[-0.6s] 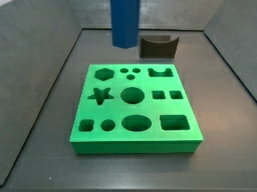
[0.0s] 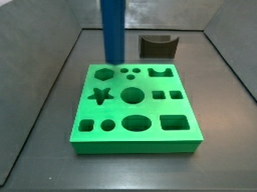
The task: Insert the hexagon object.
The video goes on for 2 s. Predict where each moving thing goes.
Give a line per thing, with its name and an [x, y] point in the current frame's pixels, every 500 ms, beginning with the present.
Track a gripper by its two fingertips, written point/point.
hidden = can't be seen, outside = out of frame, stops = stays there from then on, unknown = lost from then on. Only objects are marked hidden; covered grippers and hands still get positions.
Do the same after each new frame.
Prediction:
blue hexagonal peg: [114, 27] [104, 42] [99, 48] [95, 53] [93, 55]
green shape-sorting board: [135, 107] [135, 107] [131, 105] [126, 103] [123, 101]
robot gripper: [100, 11]/[126, 10] [89, 28]/[117, 28] [85, 36]/[111, 37] [82, 43]/[107, 44] [81, 48]/[104, 48]

